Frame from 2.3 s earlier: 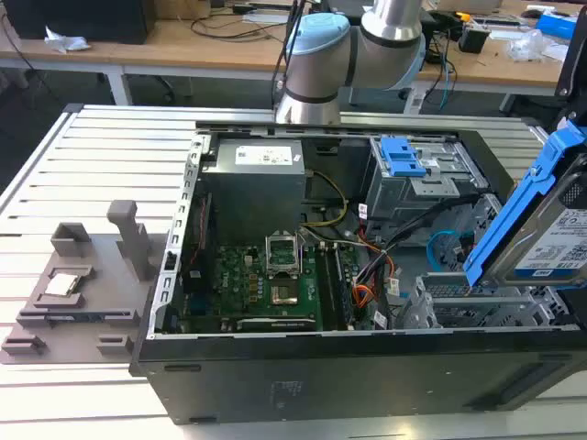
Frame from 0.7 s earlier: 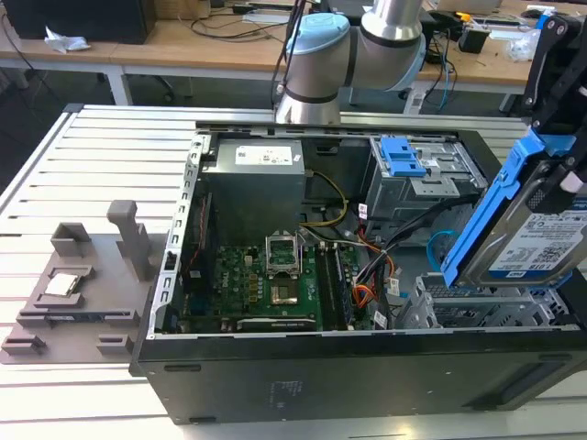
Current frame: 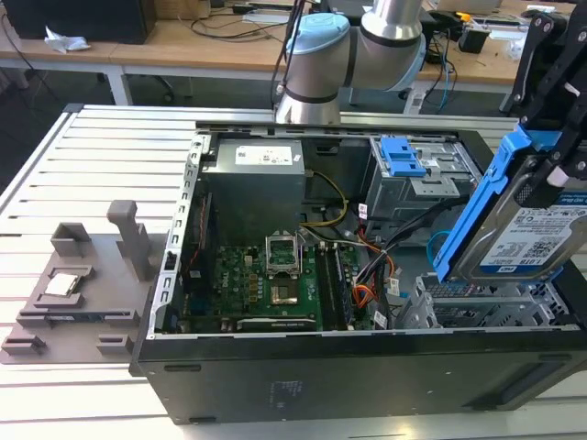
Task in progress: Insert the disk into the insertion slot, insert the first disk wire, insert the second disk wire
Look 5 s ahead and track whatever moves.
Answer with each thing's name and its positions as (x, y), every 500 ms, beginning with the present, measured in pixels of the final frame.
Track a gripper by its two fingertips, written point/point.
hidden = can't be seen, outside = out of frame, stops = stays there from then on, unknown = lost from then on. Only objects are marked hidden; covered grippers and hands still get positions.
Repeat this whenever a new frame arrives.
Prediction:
hard disk in blue caddy: (531, 210) (527, 210) (523, 205) (520, 199) (518, 195) (515, 191) (513, 188) (510, 187) (509, 189) (506, 192) (505, 197)
gripper: (512, 174)/(529, 198) (508, 175)/(525, 199) (504, 168)/(520, 191) (500, 163)/(515, 185) (497, 158)/(512, 180) (494, 155)/(508, 176) (491, 152)/(505, 173) (488, 153)/(502, 173) (486, 156)/(500, 176) (484, 159)/(498, 180) (482, 165)/(495, 186)

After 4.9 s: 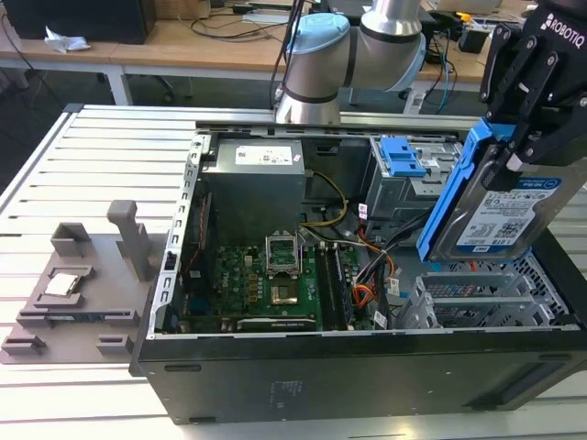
hard disk in blue caddy: (504, 195) (507, 204) (510, 212) (512, 220) (515, 228) (514, 232) (511, 234) (509, 236) (505, 242) (502, 248) (498, 254)
gripper: (482, 164)/(495, 184) (488, 177)/(502, 198) (494, 189)/(509, 211) (495, 199)/(511, 221) (494, 197)/(509, 220) (495, 193)/(509, 215) (493, 195)/(508, 217) (488, 204)/(502, 226) (483, 212)/(496, 234) (480, 218)/(492, 239) (477, 223)/(489, 244)

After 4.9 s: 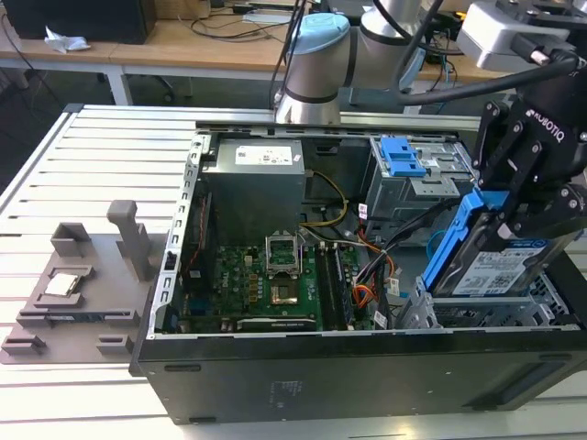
hard disk in blue caddy: (499, 253) (496, 256) (490, 265) (468, 302) (463, 310) stops
gripper: (478, 222)/(490, 243) (475, 225)/(487, 247) (475, 226)/(487, 247) (474, 222)/(489, 250) (480, 235)/(482, 238) (481, 236)/(481, 237) (491, 236)/(492, 236) (500, 239)/(500, 240) (500, 246)/(500, 247) (502, 256)/(502, 256) (502, 256)/(502, 257)

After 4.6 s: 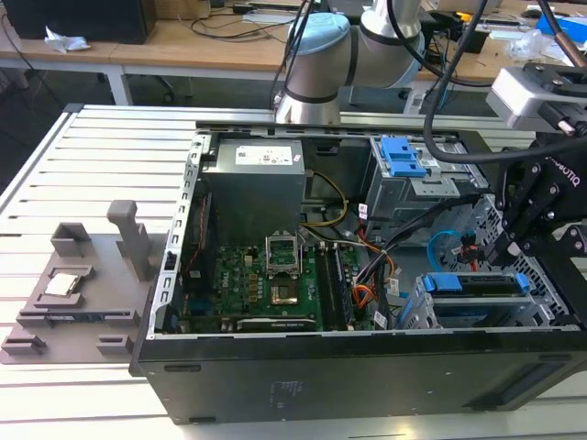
gripper: (502, 256)/(502, 257) (501, 256)/(502, 257) (501, 256)/(502, 257) (497, 250)/(506, 264) (490, 234)/(501, 254) (490, 235)/(501, 255) (490, 239)/(501, 258) (489, 241)/(500, 260) (492, 247)/(496, 254) stops

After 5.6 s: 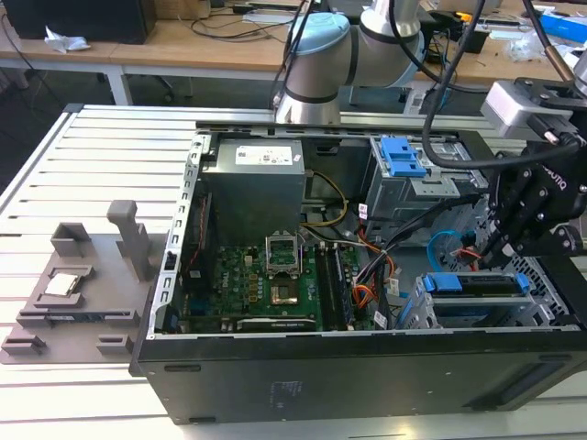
multicolored disk power wire with black connector: (476, 258) (478, 262) (480, 267) (482, 271) (484, 275) (486, 279) (487, 282) (489, 286) (489, 288) (490, 289) (485, 279)
gripper: (495, 253)/(498, 258) (498, 258)/(501, 263) (501, 264)/(504, 269) (506, 272)/(509, 278) (508, 277)/(511, 282) (510, 281)/(513, 286) (512, 285)/(515, 290) (513, 288)/(516, 294) (514, 290)/(517, 296) (513, 293)/(517, 299) (506, 282)/(509, 288)

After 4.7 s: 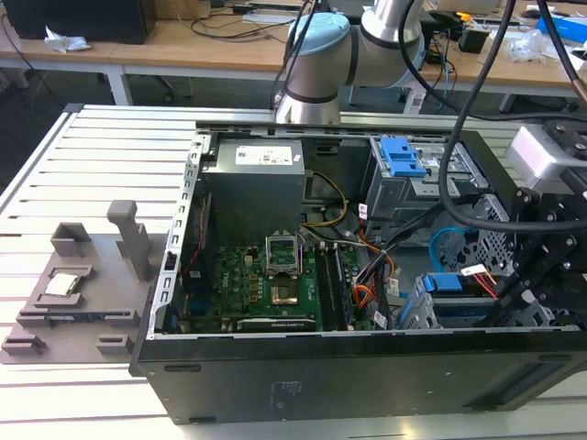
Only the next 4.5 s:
multicolored disk power wire with black connector: (490, 290) (482, 273) (479, 265) stops
gripper: (513, 294)/(516, 300) (500, 271)/(503, 276) (499, 263)/(502, 268) (500, 263)/(503, 267) (499, 262)/(502, 267) (501, 262)/(504, 267) (502, 263)/(505, 268) (503, 265)/(506, 270) stops

